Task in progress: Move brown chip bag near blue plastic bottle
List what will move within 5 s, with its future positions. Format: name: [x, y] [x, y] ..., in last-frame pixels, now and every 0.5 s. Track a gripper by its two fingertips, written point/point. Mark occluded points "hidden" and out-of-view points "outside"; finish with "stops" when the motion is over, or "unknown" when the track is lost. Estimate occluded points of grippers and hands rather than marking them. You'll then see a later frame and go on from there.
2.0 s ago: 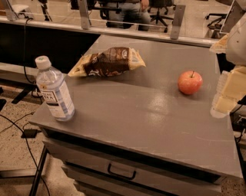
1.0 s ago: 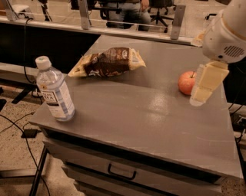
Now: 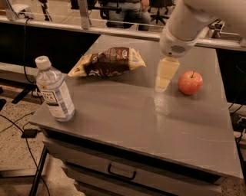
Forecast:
brown chip bag: [108, 63] [108, 63] [108, 63] [108, 63] [108, 63] [108, 63] [108, 62] [106, 62] [104, 61] [106, 60] [108, 56]
robot gripper: [160, 90]/[161, 40] [146, 85]/[150, 40] [133, 79]/[138, 40] [127, 78]/[133, 41] [124, 77]/[130, 41] [122, 77]/[129, 42] [122, 73]/[127, 48] [123, 69]/[126, 58] [123, 66]/[125, 61] [125, 61]/[126, 56] [126, 55]/[128, 51]

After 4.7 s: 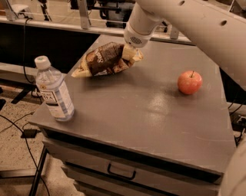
brown chip bag: [108, 60] [108, 54] [113, 54] [120, 57] [123, 62] [122, 69] [119, 75] [118, 77] [116, 80] [113, 81] [111, 82]
robot gripper: [125, 59]/[127, 54] [127, 53]/[128, 49] [132, 52]/[134, 47] [140, 53]/[141, 48] [144, 57]/[145, 52] [144, 63]/[145, 57] [143, 68]/[144, 62] [143, 69]/[144, 63] [141, 71]/[142, 65] [138, 72]/[139, 66] [136, 73]/[137, 67]

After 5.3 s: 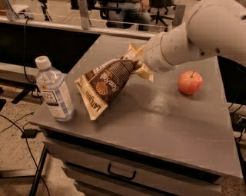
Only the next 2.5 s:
brown chip bag: [110, 82] [109, 84] [107, 87] stops
robot gripper: [135, 73]/[136, 67] [132, 79]/[131, 67] [128, 84]/[127, 66] [127, 91]/[126, 61] [131, 101]/[131, 45] [146, 96]/[146, 36]

